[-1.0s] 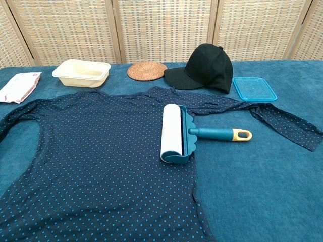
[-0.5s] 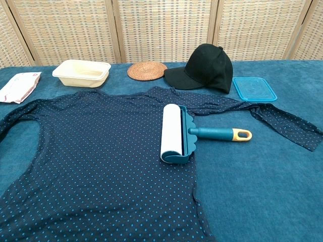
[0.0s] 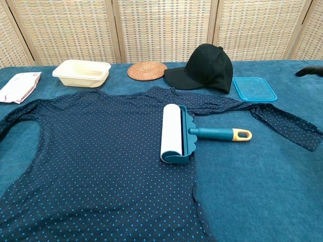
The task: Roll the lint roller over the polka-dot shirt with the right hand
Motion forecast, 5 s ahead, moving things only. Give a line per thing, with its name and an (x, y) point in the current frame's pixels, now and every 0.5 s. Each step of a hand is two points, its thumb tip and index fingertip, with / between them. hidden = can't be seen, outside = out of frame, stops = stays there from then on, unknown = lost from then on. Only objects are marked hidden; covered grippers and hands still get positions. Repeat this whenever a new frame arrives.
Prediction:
teal lint roller: (190, 134) (190, 134) (190, 134) (190, 134) (190, 135) (184, 130) (165, 118) (135, 129) (127, 141) (157, 132) (174, 126)
five-fingered robot hand: (322, 124)/(295, 75) (242, 143)/(217, 97) (225, 141)/(210, 118) (217, 143)/(204, 125) (214, 146)/(203, 129) (208, 137)/(197, 122) (189, 115)/(176, 103) (158, 115)/(142, 109) (150, 121)/(134, 120) (180, 113)/(164, 111) (197, 107)/(180, 107)

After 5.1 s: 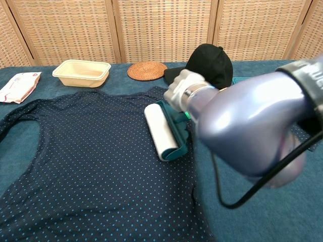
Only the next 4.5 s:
teal lint roller: (177, 125) (131, 144) (138, 139) (174, 122) (162, 131) (128, 156) (134, 154) (179, 132) (185, 136) (185, 136)
five-fingered robot hand: (200, 106)/(183, 106) (154, 101)/(137, 121) (157, 95)/(143, 115) (191, 81)/(177, 100) (179, 89)/(166, 109) (145, 111)/(131, 133) (150, 107)/(137, 130) (197, 95)/(179, 106) (214, 111)/(176, 86) (247, 110)/(204, 63)

